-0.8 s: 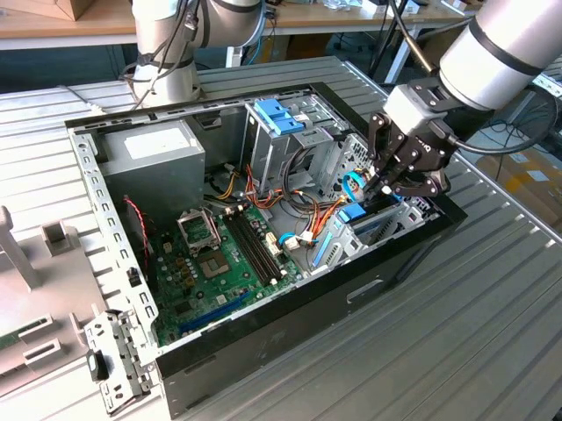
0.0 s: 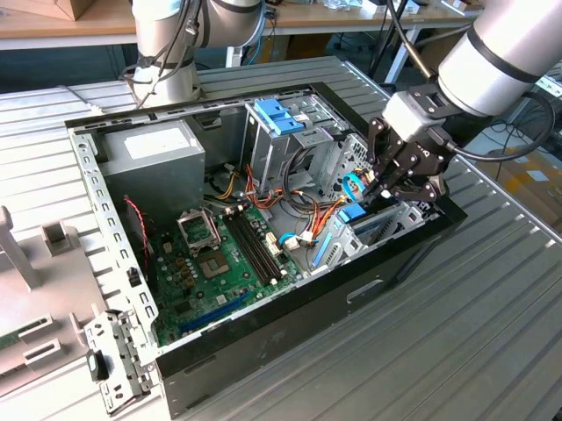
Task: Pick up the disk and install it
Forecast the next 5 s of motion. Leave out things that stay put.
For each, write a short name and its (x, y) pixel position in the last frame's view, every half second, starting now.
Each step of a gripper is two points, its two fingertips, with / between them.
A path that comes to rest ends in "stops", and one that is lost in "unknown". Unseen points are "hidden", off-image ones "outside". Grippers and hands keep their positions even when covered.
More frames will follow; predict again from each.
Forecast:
gripper: (371, 192)/(374, 195) (370, 193)/(373, 197) (368, 194)/(371, 198) (369, 194)/(372, 198) (376, 191)/(378, 194) (378, 187)/(383, 195) (380, 182)/(386, 190) (380, 185)/(381, 185) stops

